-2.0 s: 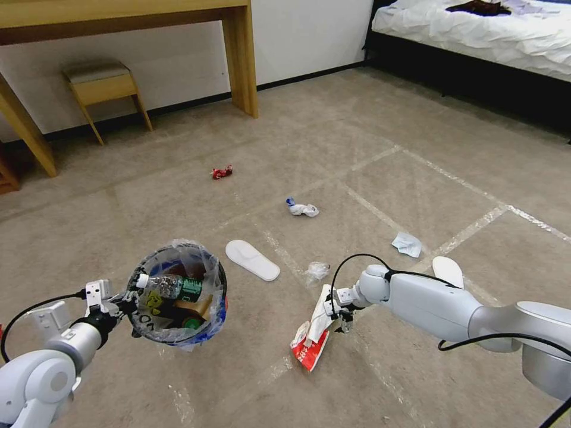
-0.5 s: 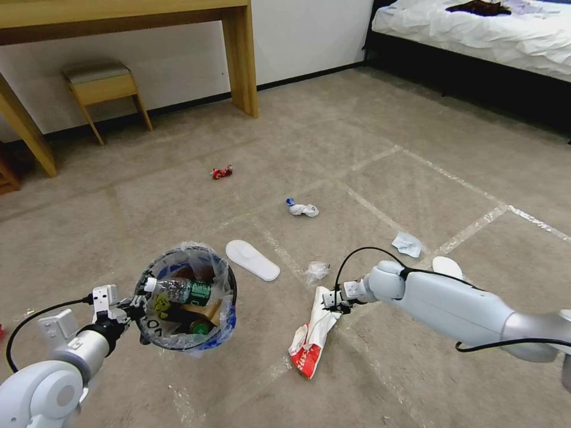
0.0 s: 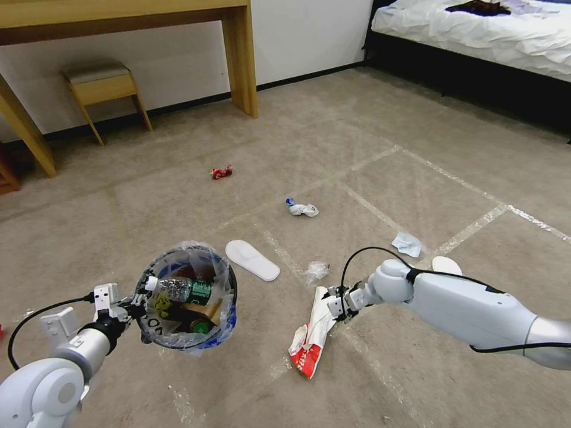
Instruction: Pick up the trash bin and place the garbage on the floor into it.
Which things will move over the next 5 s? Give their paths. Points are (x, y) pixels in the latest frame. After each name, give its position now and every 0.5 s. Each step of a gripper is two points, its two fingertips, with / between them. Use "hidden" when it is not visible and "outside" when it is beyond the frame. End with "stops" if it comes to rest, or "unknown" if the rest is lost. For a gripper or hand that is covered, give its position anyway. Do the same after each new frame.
trash bin with plastic liner: (187, 298) (186, 301) (192, 303) (192, 307) (192, 309) (193, 311) (192, 311) (190, 309) (191, 312) stops
white paper napkin: (323, 315) (323, 315) (323, 315) (323, 315) (323, 315) (323, 315) (323, 315) (323, 315) (321, 314) (317, 313) (301, 313)
crushed red paper cup: (306, 352) (306, 352) (306, 352) (306, 352) (306, 352) (306, 352) (306, 352) (306, 352) (305, 352) (301, 351) (288, 350)
robot's left gripper: (151, 287)/(152, 287) (151, 290)/(152, 290) (157, 292)/(157, 292) (157, 296)/(158, 296) (158, 299)/(158, 298) (160, 301)/(161, 301) (159, 301)/(159, 301) (156, 301)/(157, 300) (157, 302)/(158, 302) stops
robot's right gripper: (323, 299)/(335, 322) (327, 304)/(340, 334) (349, 303)/(351, 336) (336, 322)/(317, 339) (329, 325)/(309, 339) (346, 302)/(337, 332) (340, 293)/(341, 324) (336, 308)/(340, 339) (333, 308)/(334, 339) (323, 303)/(322, 333) (300, 302)/(297, 331)

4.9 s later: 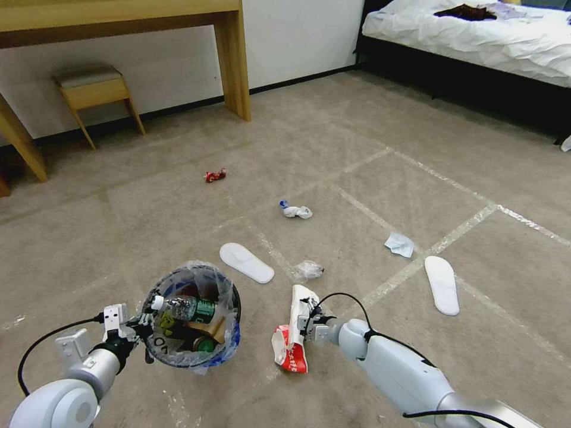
trash bin with plastic liner: (192, 316) (194, 320) (197, 325) (199, 324) (206, 316) (209, 314) (213, 316) (218, 319) (220, 322) (213, 322) (210, 322)
white paper napkin: (302, 313) (294, 314) (299, 317) (318, 306) (323, 256) (311, 194) (286, 210) (258, 247) (239, 280) (278, 312) (289, 306)
robot's left gripper: (157, 306)/(158, 306) (159, 310)/(160, 310) (162, 314)/(163, 314) (164, 310)/(165, 310) (171, 302)/(172, 302) (174, 296)/(175, 296) (188, 302)/(188, 302) (206, 304)/(207, 304) (191, 298)/(192, 298) (180, 299)/(181, 299) (176, 303)/(177, 303)
robot's right gripper: (301, 302)/(299, 330) (298, 309)/(295, 333) (299, 318)/(298, 327) (331, 298)/(331, 298) (332, 245)/(332, 245) (312, 189)/(312, 189) (294, 152)/(294, 152) (221, 229)/(221, 229) (225, 273)/(225, 273) (270, 300)/(270, 300) (268, 302)/(268, 302)

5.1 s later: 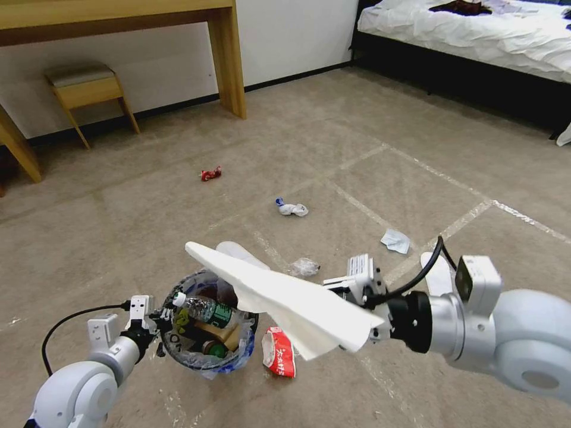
trash bin with plastic liner: (210, 322) (212, 315) (217, 313) (226, 314) (232, 315) (236, 317) stops
white paper napkin: (290, 303) (288, 294) (290, 297) (296, 308) (294, 317) (272, 322) (256, 320) (245, 317) (243, 322) (220, 326) (204, 332)
robot's left gripper: (177, 302)/(177, 302) (180, 295)/(180, 295) (183, 290)/(184, 290) (189, 292)/(190, 292) (200, 294)/(201, 294) (205, 297)/(205, 297) (202, 298)/(202, 298) (205, 294)/(205, 294) stops
robot's right gripper: (270, 297)/(270, 297) (271, 297)/(271, 297) (281, 323)/(281, 323) (286, 329)/(286, 329) (297, 323)/(297, 323) (271, 334)/(271, 334) (252, 325)/(252, 326) (248, 327)/(248, 327) (249, 326)/(248, 327) (255, 313)/(241, 324) (254, 303)/(226, 326)

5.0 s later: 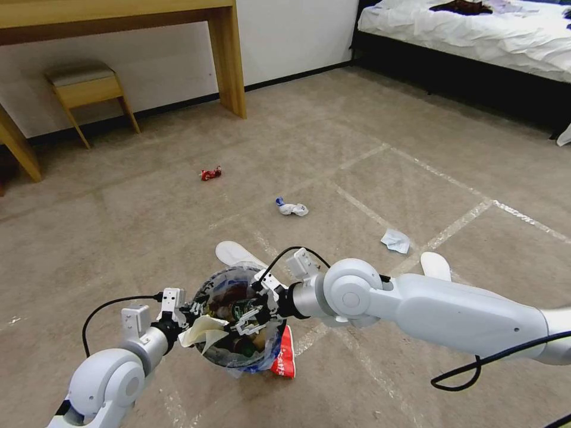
trash bin with plastic liner: (238, 318) (236, 318) (216, 314) (181, 309) (162, 324) (151, 311) (147, 310) (154, 307) stops
white paper napkin: (204, 332) (207, 331) (186, 325) (150, 325) (130, 341) (120, 328) (115, 330) (121, 328) stops
robot's left gripper: (207, 297)/(207, 297) (204, 298)/(204, 298) (178, 296)/(178, 296) (147, 298)/(148, 298) (127, 313)/(128, 313) (116, 303)/(117, 303) (109, 302)/(109, 301) (118, 299)/(119, 299) (121, 301)/(122, 300) (119, 301)/(119, 301) (124, 300)/(125, 300)
robot's right gripper: (254, 303)/(226, 326) (249, 281)/(218, 304) (276, 239)/(246, 257) (293, 249)/(266, 265) (278, 283)/(252, 299) (276, 328)/(247, 343) (276, 340)/(246, 353) (290, 339)/(261, 347) (290, 337)/(261, 345) (290, 341)/(261, 350) (282, 343)/(269, 347)

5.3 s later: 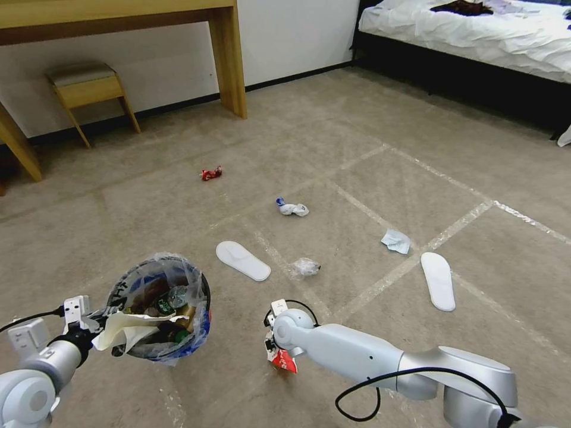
trash bin with plastic liner: (160, 308) (174, 304) (210, 308) (247, 311) (267, 305) (276, 312) (283, 317) (280, 314) (273, 310) (265, 311) (262, 319)
white paper napkin: (127, 330) (141, 323) (175, 320) (212, 316) (238, 307) (245, 311) (249, 316) (243, 317) (236, 315) (231, 315) (228, 324)
crushed red paper cup: (281, 350) (286, 319) (286, 261) (290, 210) (304, 212) (288, 227) (273, 263) (260, 280) (258, 289) (269, 294) (266, 302)
robot's left gripper: (124, 300)/(125, 300) (138, 294)/(138, 293) (165, 288)/(166, 288) (219, 289)/(220, 288) (237, 286)/(237, 285) (243, 289)/(244, 289) (253, 293)/(254, 293) (248, 292)/(249, 291) (241, 291)/(241, 291) (233, 295)/(233, 294) (230, 303)/(230, 303)
robot's right gripper: (278, 343)/(274, 345) (277, 320)/(277, 320) (297, 246)/(297, 246) (288, 204)/(288, 204) (306, 211)/(306, 211) (287, 218)/(287, 218) (268, 269)/(268, 269) (257, 277)/(257, 277) (261, 267)/(249, 279) (275, 261)/(251, 287) (276, 254)/(252, 281)

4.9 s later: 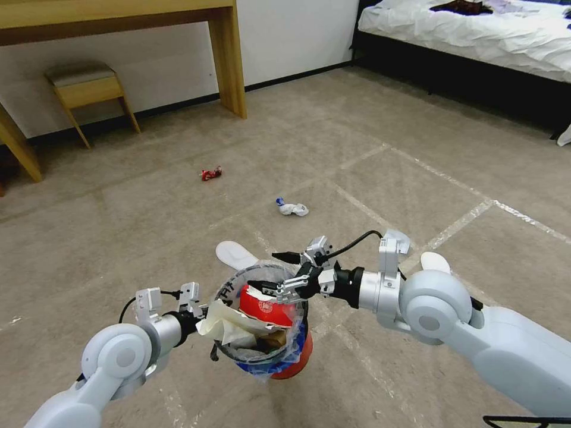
trash bin with plastic liner: (262, 320) (256, 315) (235, 301) (224, 291) (221, 294) (219, 296) (214, 297) (214, 292) (206, 292) stops
white paper napkin: (228, 325) (222, 319) (203, 309) (192, 303) (191, 306) (190, 309) (187, 310) (189, 306) (180, 306) stops
crushed red paper cup: (267, 303) (259, 297) (238, 286) (226, 276) (225, 279) (223, 283) (218, 284) (218, 278) (211, 278) stops
robot's left gripper: (230, 303)/(231, 303) (225, 301)/(226, 301) (197, 286)/(197, 286) (190, 279)/(191, 279) (203, 284)/(203, 283) (187, 284)/(187, 284) (180, 289)/(180, 289) (186, 281)/(187, 281) (175, 281)/(176, 281) stops
robot's right gripper: (276, 255)/(252, 282) (298, 227)/(273, 250) (399, 225)/(368, 236) (448, 234)/(411, 239) (470, 247)/(429, 254) (438, 248)/(401, 259) (429, 255)/(394, 267) (404, 261)/(371, 271) (385, 257)/(354, 271) (383, 251)/(352, 265) (385, 251)/(354, 265)

